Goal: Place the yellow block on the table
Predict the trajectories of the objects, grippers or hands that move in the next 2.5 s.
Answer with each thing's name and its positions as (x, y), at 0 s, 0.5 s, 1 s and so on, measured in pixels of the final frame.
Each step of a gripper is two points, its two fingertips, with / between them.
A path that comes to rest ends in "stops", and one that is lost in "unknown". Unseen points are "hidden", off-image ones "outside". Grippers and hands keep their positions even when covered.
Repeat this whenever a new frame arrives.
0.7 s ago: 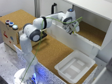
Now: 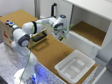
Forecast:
yellow block: (63, 38) (57, 44) (55, 48) (54, 50) stops
gripper: (63, 38)/(62, 36) (57, 43)/(55, 42) (55, 48)/(53, 46) (55, 49)/(53, 48) (55, 47)/(53, 46) (55, 45)/(51, 42)

